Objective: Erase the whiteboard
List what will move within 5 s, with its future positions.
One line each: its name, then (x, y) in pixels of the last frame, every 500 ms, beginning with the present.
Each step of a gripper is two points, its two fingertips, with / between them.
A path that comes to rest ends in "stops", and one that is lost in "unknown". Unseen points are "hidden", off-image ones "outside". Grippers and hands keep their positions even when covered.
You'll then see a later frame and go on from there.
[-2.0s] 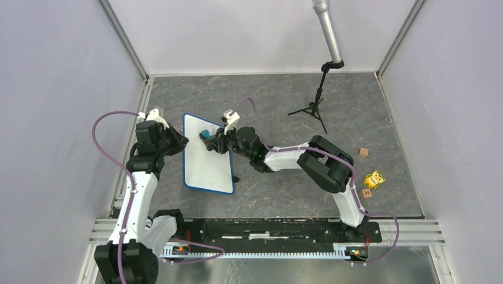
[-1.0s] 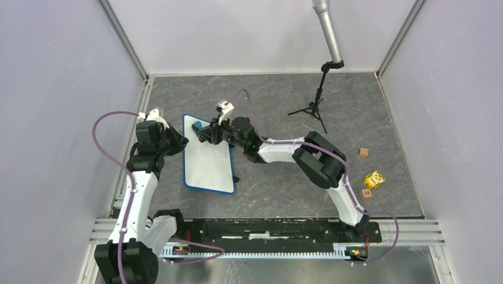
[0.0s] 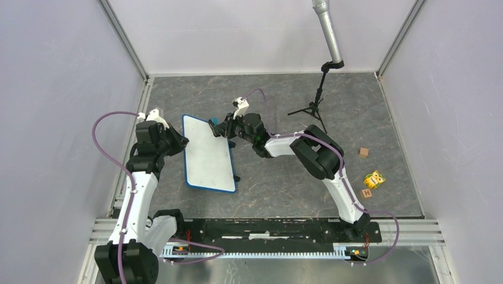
blue and black eraser: (215, 127) (206, 129) (212, 126) (209, 121) (207, 118) (220, 125) (221, 136) (224, 148) (226, 162) (227, 171) (227, 178)
robot's right gripper: (215, 127)/(217, 126) (208, 130)/(210, 128) (214, 127)/(216, 125) (215, 124)/(217, 123) (201, 117)/(204, 116) (220, 125)/(223, 124) (221, 137)/(223, 136) (223, 149)/(225, 148) (227, 163)/(229, 162) (227, 174)/(229, 172) (227, 180)/(229, 178)

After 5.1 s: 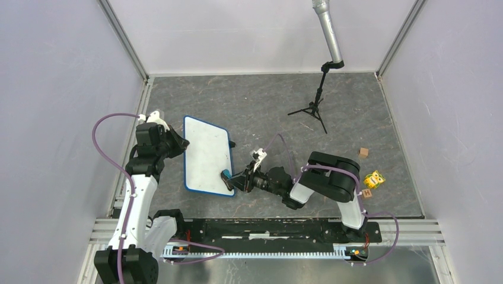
blue and black eraser: (227, 179) (233, 201) (202, 181) (205, 182) (212, 183) (203, 169) (224, 141) (213, 136) (192, 126) (219, 140) (249, 160)
robot's right gripper: (227, 181)/(229, 179) (233, 202)/(234, 199) (203, 184)/(205, 181) (199, 184)/(201, 181) (213, 185)/(215, 182) (201, 168)/(203, 165) (228, 142)/(230, 141) (207, 137)/(209, 135) (194, 127)/(196, 125) (231, 137)/(233, 135) (276, 157)/(279, 154)

